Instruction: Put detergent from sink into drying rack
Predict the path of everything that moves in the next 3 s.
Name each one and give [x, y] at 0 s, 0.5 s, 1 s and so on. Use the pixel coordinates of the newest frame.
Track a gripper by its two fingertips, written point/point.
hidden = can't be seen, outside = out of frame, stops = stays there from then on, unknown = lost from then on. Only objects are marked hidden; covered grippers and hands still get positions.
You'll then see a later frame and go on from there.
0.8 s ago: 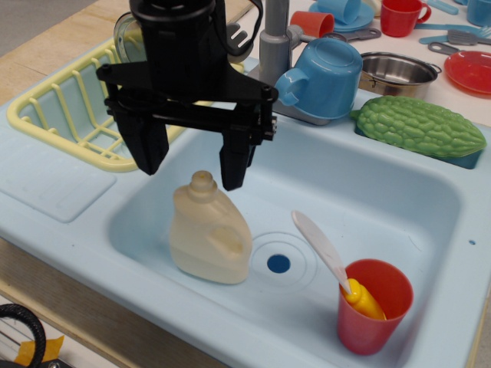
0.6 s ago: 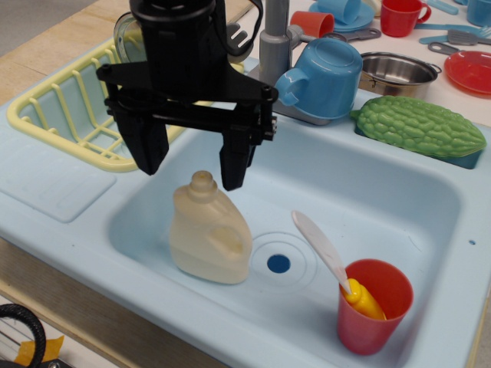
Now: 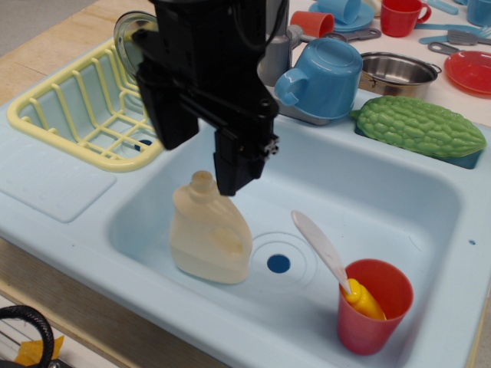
cream detergent bottle: [209, 234] [210, 234] [215, 235] [220, 237] [196, 203] [165, 161] [134, 120]
black robot gripper: [173, 147]/[229, 194] [196, 174]/[207, 226] [191, 192]/[207, 240] [185, 211]/[206, 255] [157, 176]/[182, 214] [123, 127]/[152, 159] [89, 78]/[122, 104]

